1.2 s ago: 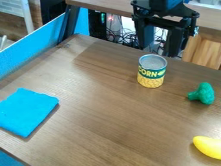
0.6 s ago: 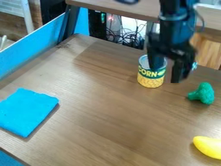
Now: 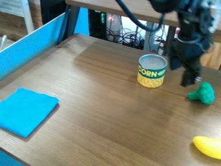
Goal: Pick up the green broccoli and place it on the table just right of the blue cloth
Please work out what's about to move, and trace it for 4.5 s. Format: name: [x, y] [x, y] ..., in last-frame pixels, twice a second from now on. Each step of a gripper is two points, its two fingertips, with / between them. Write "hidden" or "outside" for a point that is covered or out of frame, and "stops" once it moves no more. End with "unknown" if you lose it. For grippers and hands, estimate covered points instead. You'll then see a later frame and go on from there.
green toy broccoli: [202, 94] [202, 91] [201, 89] [188, 87] [167, 84] [140, 82] [87, 80] [66, 82] [64, 85] [62, 86]
black robot gripper: [174, 69]/[186, 86] [192, 83]/[203, 100] [191, 84]/[202, 100] [177, 85]/[191, 100] [156, 85]/[174, 100] [128, 84]/[149, 98] [77, 84]/[97, 93] [56, 86]/[75, 91] [53, 88]/[74, 92] [49, 89]/[73, 92]

